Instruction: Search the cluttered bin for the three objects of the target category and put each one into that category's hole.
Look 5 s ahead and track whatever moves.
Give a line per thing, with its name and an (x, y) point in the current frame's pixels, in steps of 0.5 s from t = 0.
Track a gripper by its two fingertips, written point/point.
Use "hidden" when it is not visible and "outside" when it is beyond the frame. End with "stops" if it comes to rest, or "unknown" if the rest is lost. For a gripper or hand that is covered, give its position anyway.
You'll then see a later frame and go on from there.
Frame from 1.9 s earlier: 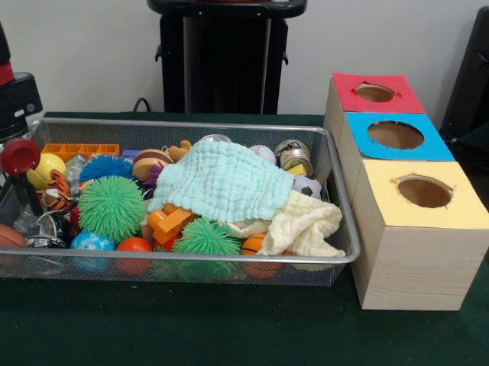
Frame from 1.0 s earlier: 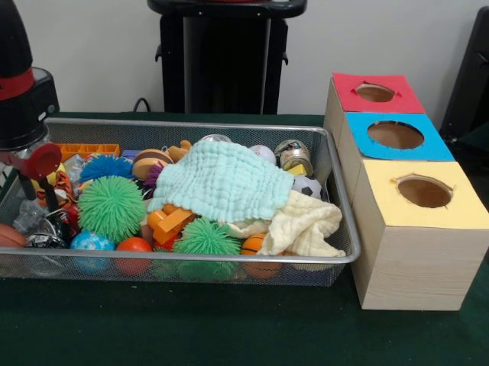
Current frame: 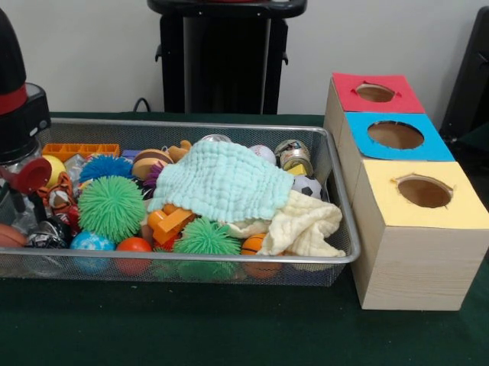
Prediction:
crushed clear plastic bottle: (27, 216) (27, 216) (26, 216) (26, 216) (27, 215) (28, 214) (33, 210) stops
striped toy tiger: (58, 195) (57, 195) (57, 195) (57, 195) (57, 194) (57, 194) (58, 188) (58, 186) stops
gripper: (37, 225)/(19, 215) (35, 226)/(16, 216) (30, 223)/(12, 212) (30, 224)/(11, 214) (30, 227)/(12, 216) (30, 228)/(11, 216) (30, 230)/(12, 218) (28, 234)/(10, 223) stops

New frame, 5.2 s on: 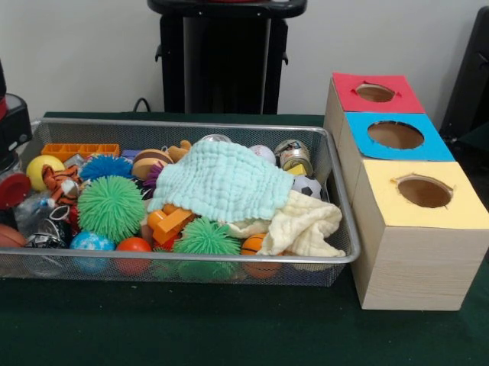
striped toy tiger: (63, 185) (62, 190) (59, 198) stops
gripper: (11, 233)/(6, 231) (1, 237)/(1, 237) (7, 240)/(7, 240) (0, 234)/(0, 234) outside (6, 223)/outside (5, 212)/outside outside outside outside outside

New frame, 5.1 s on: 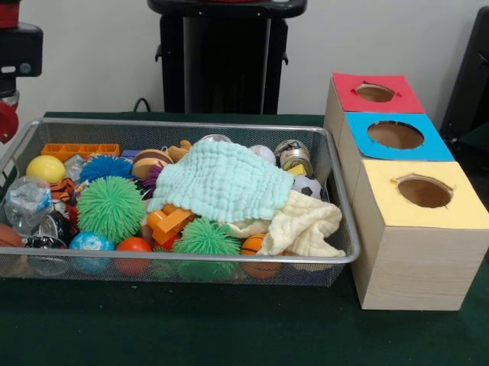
gripper: outside (6, 191)/(1, 177) (29, 183)/(26, 168) (55, 174)/(52, 159) (75, 170)/(72, 156) (76, 175)/(72, 161) (79, 174)/(75, 160) (68, 176)/(68, 162) (46, 179)/(51, 165) (23, 187)/(32, 173) (18, 196)/(27, 183)

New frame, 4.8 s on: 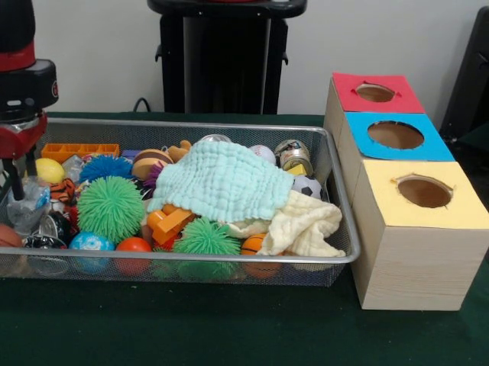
crushed clear plastic bottle: (28, 207) (27, 207) (26, 206) (28, 203) (28, 195) (67, 181) (128, 161) (186, 140) (247, 120) (312, 104) (357, 101)
gripper: (19, 195)/(28, 182) (21, 195)/(27, 185) (24, 190)/(26, 186) (21, 187)/(24, 182) (26, 174)/(26, 171) (66, 158)/(66, 158) (125, 137)/(125, 137) (191, 112)/(190, 112) (255, 87)/(255, 87) (323, 71)/(323, 71) (374, 71)/(374, 71)

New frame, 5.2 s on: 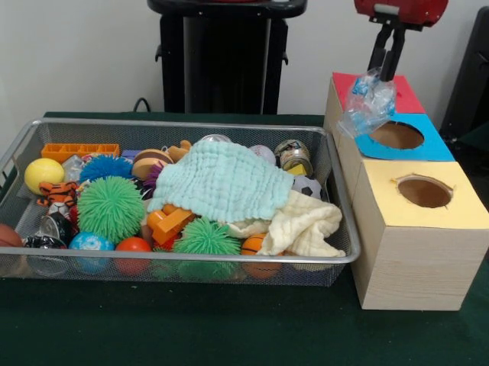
crushed clear plastic bottle: (369, 103) (352, 109) (363, 105) (375, 102) (389, 101) (402, 105) (410, 115) (400, 123) (408, 122) (423, 123) (424, 124)
gripper: (371, 75)/(371, 75) (354, 83)/(354, 83) (371, 80)/(371, 80) (385, 81)/(385, 81) (401, 77)/(400, 76) (415, 80)/(414, 80) (420, 89)/(420, 89) (408, 100)/(407, 99) (421, 97)/(421, 96) (435, 98)/(434, 98) (435, 101)/(435, 101)

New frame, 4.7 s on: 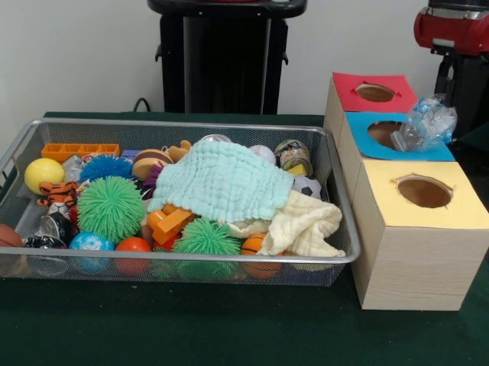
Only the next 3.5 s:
crushed clear plastic bottle: (426, 125) (423, 123) (418, 119) (413, 121) (398, 136) hidden hidden hidden
gripper: (437, 101)/(437, 101) (432, 99)/(432, 99) (428, 95)/(428, 95) (419, 98)/(418, 98) (417, 108)/(400, 99) (422, 115)/(405, 105) (400, 109)/(380, 100) (326, 134)/(308, 122)

